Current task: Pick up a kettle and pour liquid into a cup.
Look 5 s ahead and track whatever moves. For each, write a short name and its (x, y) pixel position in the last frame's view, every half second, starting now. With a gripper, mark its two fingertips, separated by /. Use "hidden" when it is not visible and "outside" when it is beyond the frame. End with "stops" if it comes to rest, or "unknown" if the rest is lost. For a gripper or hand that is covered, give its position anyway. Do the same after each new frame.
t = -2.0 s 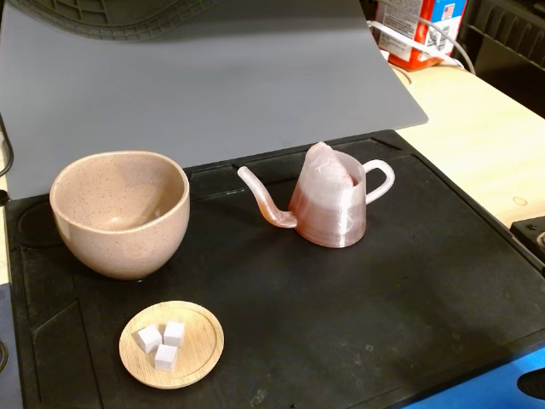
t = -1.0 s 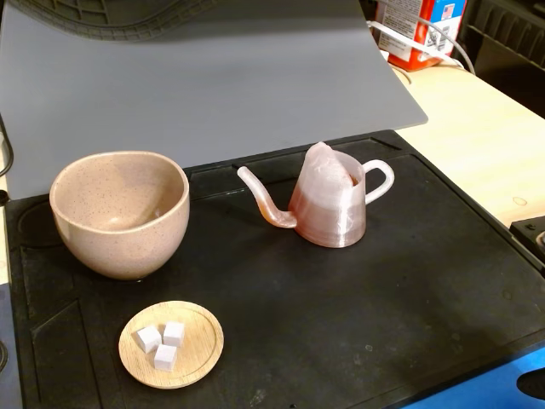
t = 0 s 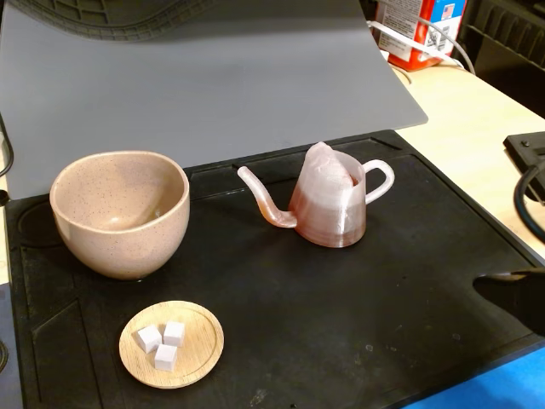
gripper: (488, 265)/(487, 265) (472, 211)/(456, 215) (432, 158)/(415, 162) (422, 149)/(396, 158) (414, 143)/(388, 152) (394, 152)/(369, 164) (386, 138)/(361, 149) (385, 146)/(361, 159) (383, 154)/(360, 166) (377, 152)/(354, 164) (385, 154)/(362, 166)

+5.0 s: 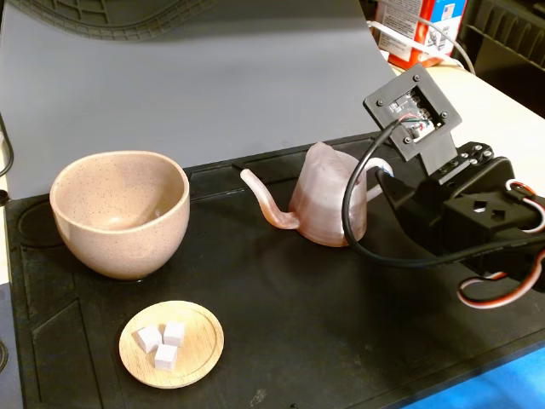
translucent pink kettle: (324, 197) (324, 197) (324, 197) (324, 197) (324, 196) (324, 196) (324, 196) (320, 193) (307, 183) (297, 159) (297, 142)
gripper: (385, 154)/(362, 166) (379, 152)/(356, 163) (372, 147)/(349, 160) (372, 146)/(350, 160) (376, 151)/(354, 165) (372, 141)/(350, 154) (372, 141)/(364, 146) (373, 142)/(371, 143) (354, 137)/(352, 138) (351, 99)/(349, 100) (358, 85)/(356, 86)

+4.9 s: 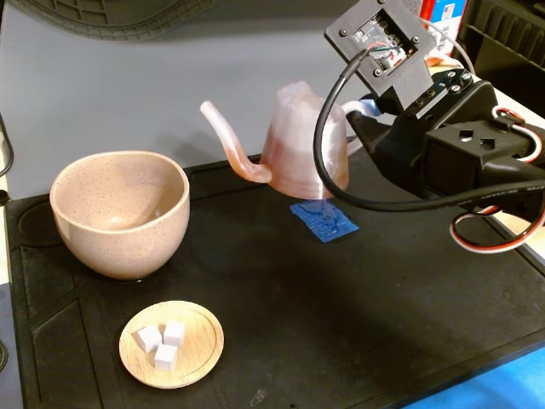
translucent pink kettle: (298, 142) (294, 141) (288, 135) (270, 142) (255, 143) (260, 122) (268, 115) (269, 115) (267, 113) (260, 115) (303, 147)
gripper: (357, 87)/(355, 89) (350, 86)/(348, 88) (326, 81)/(324, 83) (322, 76)/(320, 78) (301, 65)/(300, 66) (299, 37)/(298, 39) (295, 17)/(295, 20) (295, 17)/(294, 20) (295, 17)/(294, 20) (306, 33)/(304, 35) (386, 71)/(384, 73)

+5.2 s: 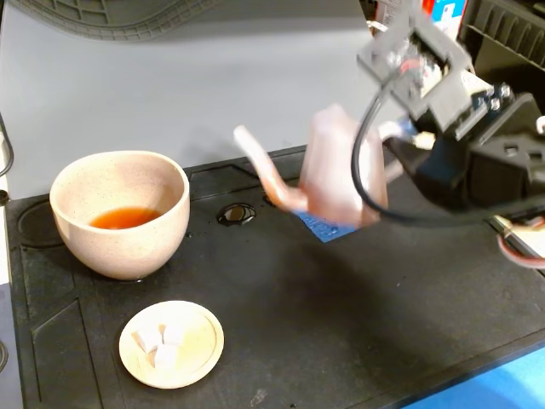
translucent pink kettle: (334, 168) (334, 196) (320, 195) (309, 189) (307, 187) (308, 190) (308, 190) (303, 187) stops
gripper: (391, 118)/(390, 120) (387, 147)/(385, 148) (371, 143)/(370, 144) (361, 133)/(360, 134) (362, 137)/(361, 138) (361, 136)/(348, 145) (360, 136)/(346, 147) (351, 147)/(336, 158) (366, 157)/(351, 169) (425, 67)/(424, 67) outside

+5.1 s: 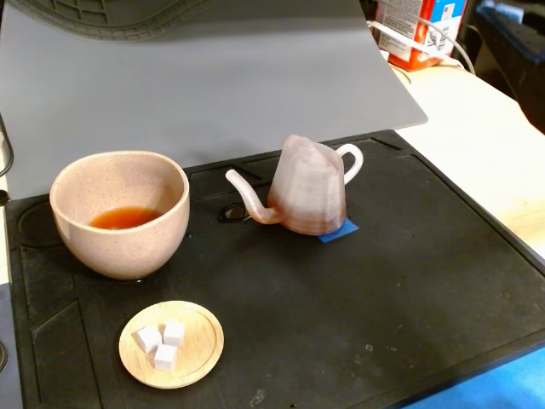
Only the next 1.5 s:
gripper: (491, 5)/(491, 5) (501, 103)/(501, 103) (512, 208)/(512, 208) outside

